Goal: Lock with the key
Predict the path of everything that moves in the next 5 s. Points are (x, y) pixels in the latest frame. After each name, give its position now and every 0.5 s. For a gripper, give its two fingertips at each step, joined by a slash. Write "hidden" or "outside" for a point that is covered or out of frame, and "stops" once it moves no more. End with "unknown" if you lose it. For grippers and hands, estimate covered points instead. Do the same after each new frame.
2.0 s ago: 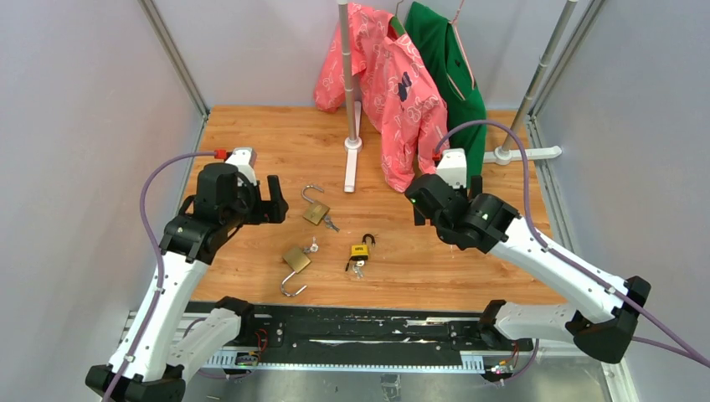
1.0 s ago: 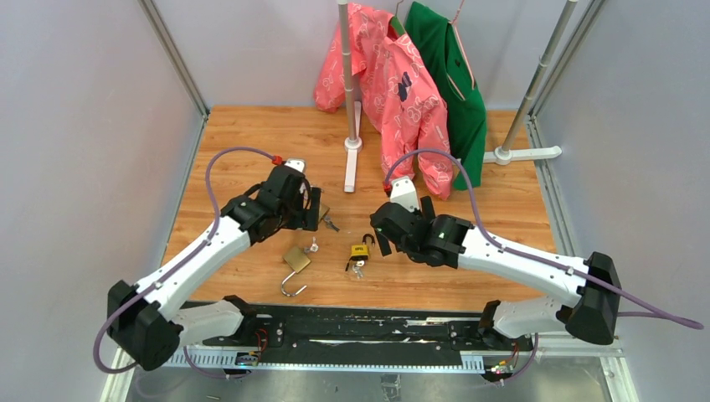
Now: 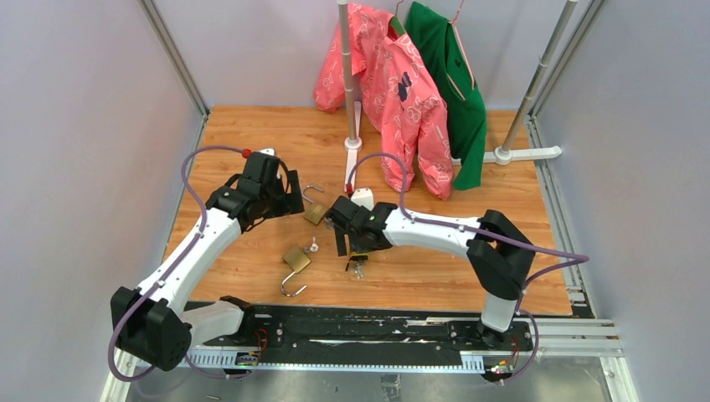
yellow padlock: (361, 251) hidden (375, 254) (375, 256) (378, 255) (381, 254) (382, 253) (375, 253) (375, 252) (376, 250) (378, 229)
silver keys of yellow padlock: (358, 270) (358, 270) (379, 268) (382, 267) hidden hidden hidden hidden hidden hidden (391, 230)
robot's left gripper: (267, 210)/(300, 204) (266, 217)/(299, 211) (274, 219)/(306, 214) (277, 220)/(309, 215) (278, 221)/(310, 217) (282, 220)/(313, 218) (319, 218)/(338, 242) (347, 227)/(352, 258) (351, 235)/(353, 254) (356, 244)/(356, 245) (368, 226)/(368, 228)
robot's right gripper: (346, 249)/(376, 245) (351, 253)/(367, 250) (373, 266)/(393, 247) (365, 248)/(392, 250) (369, 255)/(385, 260) (370, 252)/(383, 254) (381, 254)/(393, 252) (371, 248)/(382, 248) (370, 248)/(380, 248) (370, 248)/(381, 248) (376, 228)/(393, 221)

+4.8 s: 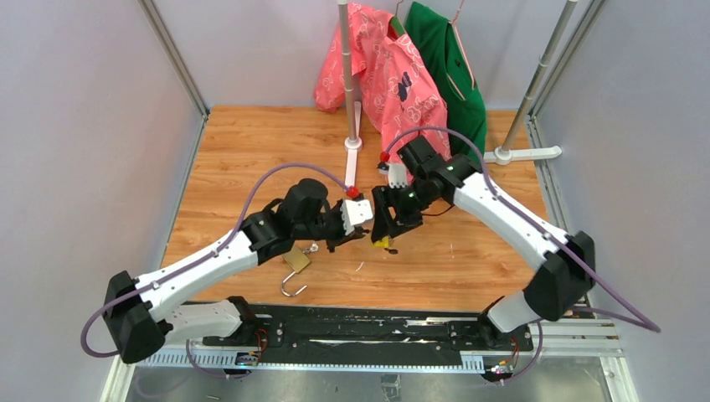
yellow padlock: (379, 240) (374, 207) (372, 191) (372, 186) (371, 184) (369, 185) (369, 187) stops
silver keys of yellow padlock: (392, 241) (389, 208) (390, 192) (391, 187) hidden hidden hidden hidden (388, 188) hidden hidden
robot's left gripper: (363, 233)/(364, 235) (353, 207)/(354, 208) (358, 194)/(358, 195) (354, 185)/(355, 186) (354, 186)/(354, 187) stops
robot's right gripper: (373, 239)/(389, 236) (391, 221)/(405, 203) (382, 187)/(392, 169) (379, 198)/(378, 183) (372, 196)/(371, 185) (369, 195)/(367, 184) (368, 191)/(367, 182) (367, 191)/(365, 184) (364, 200)/(362, 190) stops

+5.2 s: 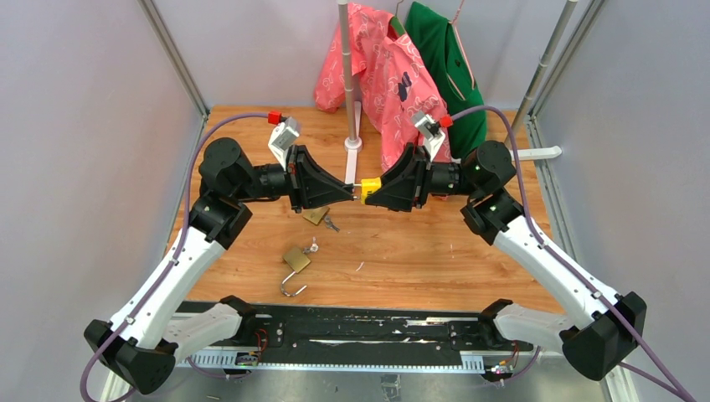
robot's left gripper: (351, 191)/(351, 192) (351, 191)/(351, 192) (349, 191)/(349, 192) (349, 190)/(349, 191) (353, 189)/(353, 190) (352, 189)/(352, 190) (357, 189)/(357, 190) stops
robot's right gripper: (365, 198)/(364, 191) (364, 196)/(363, 189) (358, 195)/(357, 188) (353, 192)/(352, 185) (352, 192)/(351, 185) (351, 193)/(351, 186) (351, 193)/(351, 186) (348, 195)/(347, 188) (349, 195)/(347, 188) (346, 194)/(347, 178) (360, 182)/(363, 166)

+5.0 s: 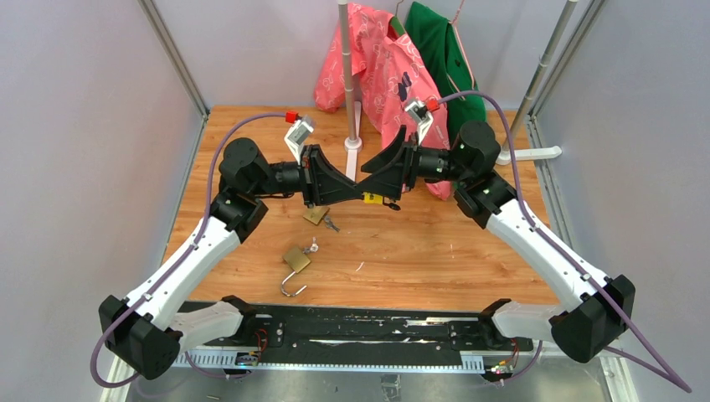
yellow padlock: (372, 193) (368, 189) (367, 185) (368, 185) (366, 178) (363, 172) (364, 169) (366, 170) (366, 174) stops
robot's left gripper: (362, 190)/(362, 191) (358, 188)/(358, 189) (357, 186)/(357, 187) (357, 185)/(357, 186) (356, 180)/(356, 181) (354, 175)/(354, 176) (355, 172)/(355, 173) (361, 173)/(361, 174) (357, 175)/(357, 176) (353, 174)/(353, 175) (353, 169)/(352, 180)
robot's right gripper: (358, 184)/(361, 168) (370, 192)/(368, 173) (364, 193)/(362, 185) (363, 192)/(362, 185) (359, 185)/(359, 179) (356, 178)/(355, 172) (355, 174)/(354, 168) (355, 176)/(354, 170) (352, 186)/(351, 173) (361, 178)/(359, 169) (361, 177)/(360, 172)

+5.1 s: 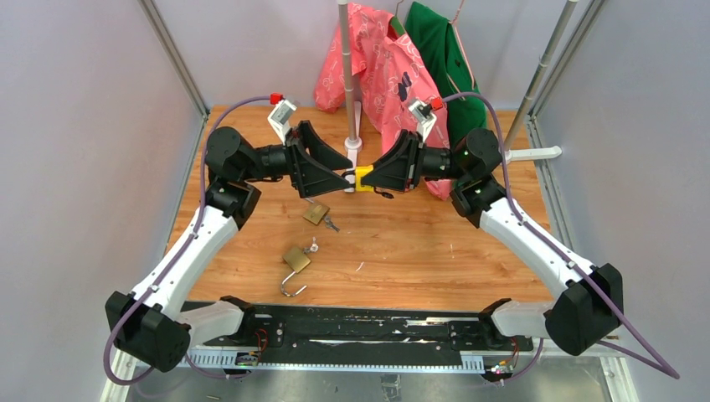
yellow padlock: (363, 179) (364, 177) (365, 176) (365, 174) (365, 172) (364, 171) (364, 175) (365, 177) (365, 179) (366, 190) (369, 200)
silver keys of yellow padlock: hidden hidden hidden hidden hidden (378, 184) (379, 187) (379, 189) (379, 191) (382, 199) (387, 207)
robot's left gripper: (351, 163)/(350, 181) (348, 169)/(348, 178) (350, 173)/(350, 174) (351, 173)/(351, 173) (351, 171)/(352, 171) (352, 167)/(352, 168) (351, 170)/(351, 170) (354, 172)/(354, 172) (354, 174)/(354, 175) (359, 184)/(360, 188) (362, 193)/(362, 194)

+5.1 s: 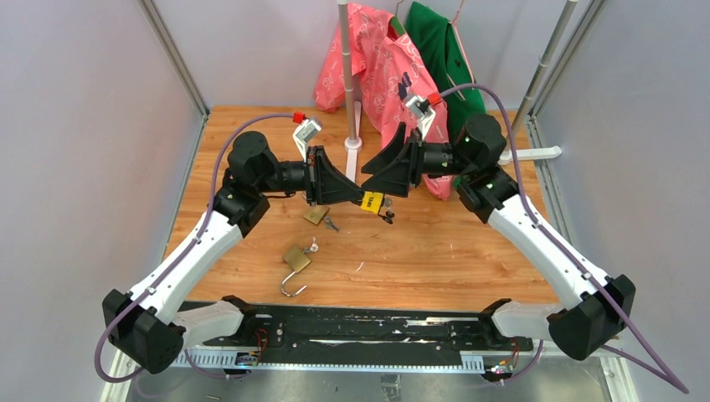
yellow padlock: (369, 201) (362, 189) (362, 178) (361, 177) (360, 177) (368, 182) (400, 198) (448, 217) (474, 227) (476, 233) (477, 237)
silver keys of yellow padlock: (387, 208) (380, 191) (380, 180) (380, 179) (393, 177) (429, 187) (467, 221) (488, 248) (497, 263) (491, 270) (487, 274)
robot's left gripper: (362, 193)/(362, 193) (352, 184)/(352, 185) (352, 172)/(352, 173) (352, 172)/(352, 173) (352, 172)/(352, 173) (350, 174)/(350, 175) (398, 197)/(398, 197) (453, 220)/(453, 220) (472, 223)/(472, 223) (474, 228)/(475, 228) (464, 233)/(473, 234)
robot's right gripper: (362, 184)/(361, 169) (392, 166)/(394, 152) (384, 180)/(384, 165) (379, 177)/(379, 177) (392, 176)/(392, 176) (442, 169)/(442, 169) (483, 219)/(483, 219) (504, 251)/(504, 251) (505, 263)/(505, 263) (496, 272)/(496, 272) (492, 265)/(503, 280)

